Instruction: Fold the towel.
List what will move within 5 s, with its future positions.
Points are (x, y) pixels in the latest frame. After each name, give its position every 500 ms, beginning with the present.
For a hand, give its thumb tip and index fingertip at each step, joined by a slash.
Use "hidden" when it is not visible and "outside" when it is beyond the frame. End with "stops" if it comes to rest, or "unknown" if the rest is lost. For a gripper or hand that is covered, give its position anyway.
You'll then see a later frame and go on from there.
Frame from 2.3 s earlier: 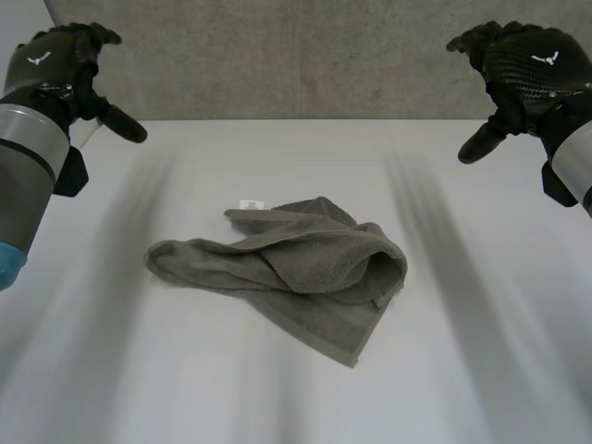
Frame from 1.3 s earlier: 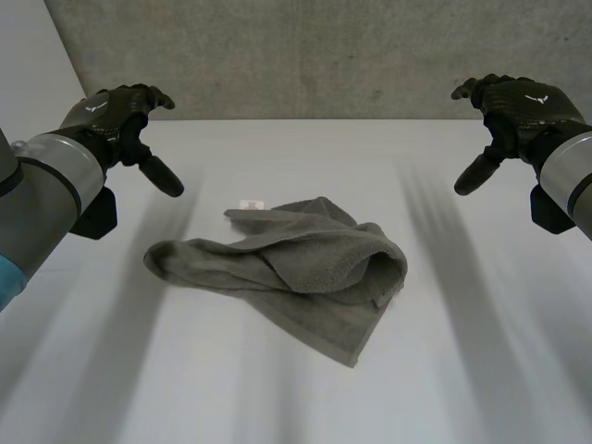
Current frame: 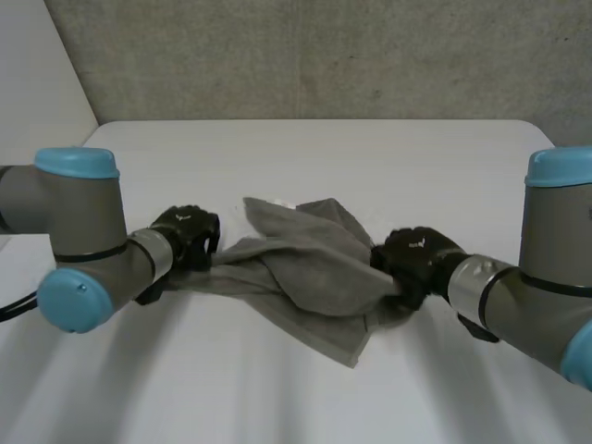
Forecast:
gray towel: (301, 271) (302, 219) (302, 173) (301, 223) (301, 227) (323, 219) (329, 205) (313, 118) (327, 195) (325, 244) (324, 239)
left hand: (201, 265)/(212, 250) (183, 199)/(194, 183) (177, 183)/(189, 164) (189, 272)/(199, 255) (193, 286)/(204, 268) (159, 241)/(168, 219) (131, 173)/(141, 147) (113, 60)/(122, 36) (122, 178)/(132, 155) (149, 214)/(160, 197) (160, 201)/(170, 184)
right hand: (390, 295)/(375, 266) (419, 204)/(401, 179) (451, 181)/(433, 154) (462, 252)/(447, 229) (468, 250)/(453, 227) (495, 224)/(478, 203) (517, 161)/(496, 140) (525, 52)/(508, 27) (523, 174)/(506, 154) (498, 209)/(480, 192) (488, 192)/(470, 174)

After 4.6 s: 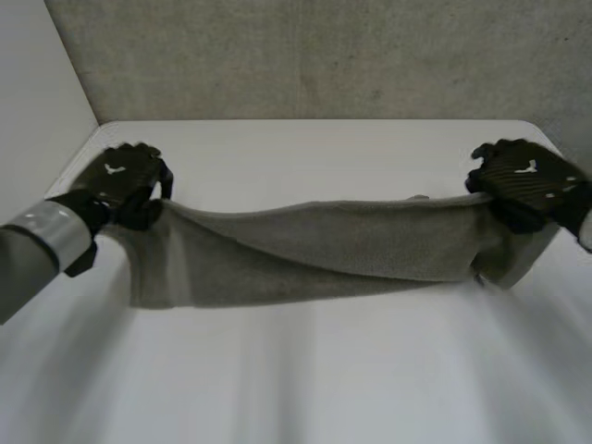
gray towel: (324, 250) (324, 236) (324, 222) (320, 201) (312, 190) (287, 128) (312, 171) (355, 220) (364, 239) (365, 251) (336, 125)
left hand: (155, 214)/(166, 198) (161, 198)/(171, 181) (166, 182)/(175, 164) (149, 156)/(163, 130) (111, 129)/(129, 98) (114, 82)/(126, 53) (144, 154)/(154, 132) (173, 202)/(184, 185) (181, 217)/(191, 200) (187, 232)/(197, 218) outside
right hand: (492, 209)/(474, 191) (486, 187)/(469, 169) (481, 166)/(464, 147) (495, 155)/(469, 133) (507, 147)/(488, 130) (515, 98)/(497, 74) (520, 157)/(502, 135) (550, 199)/(533, 181) (543, 190)/(527, 175) (528, 201)/(512, 187) outside

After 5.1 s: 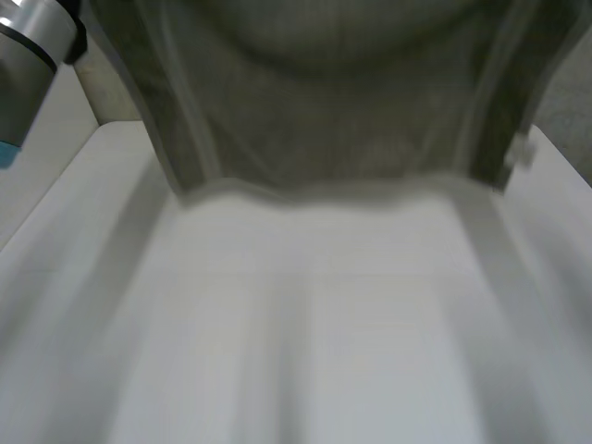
gray towel: (328, 92) (335, 189) (333, 225) (356, 258) (354, 253) (353, 249) (352, 245) (352, 245) (352, 245) (343, 248) (333, 253)
left hand: outside (162, 196)/(170, 181) (168, 220)/(177, 207) (183, 233)/(193, 220) (194, 228)/(208, 197) (206, 224)/(222, 174) (214, 226)/(231, 160) (210, 257)/(217, 183) (205, 265)/(206, 189) (201, 263)/(199, 187) (197, 260)/(194, 183)
right hand: outside (497, 194)/(480, 175) (530, 225)/(510, 203) (529, 222)/(512, 209) (514, 221)/(493, 191) (499, 221)/(475, 173) (492, 228)/(465, 167) (513, 270)/(487, 211) (510, 286)/(494, 250) (417, 276)/(402, 249) (301, 261)/(286, 237)

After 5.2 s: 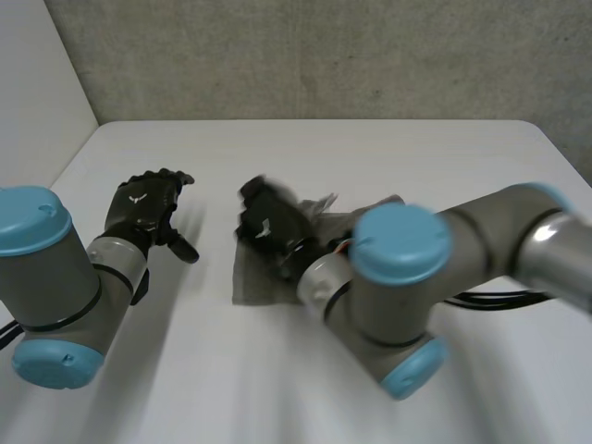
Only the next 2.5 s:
gray towel: (328, 254) (328, 255) (328, 256) (316, 257) (301, 257) (289, 257)
left hand: (195, 259)/(192, 181) (240, 265)/(242, 188) (285, 272)/(291, 195) (255, 259)/(255, 180) (207, 242)/(198, 160) (168, 228)/(152, 144)
right hand: (255, 255)/(240, 232) (329, 273)/(309, 240) (402, 291)/(379, 248) (365, 283)/(342, 243) (300, 270)/(279, 235) (248, 259)/(228, 228)

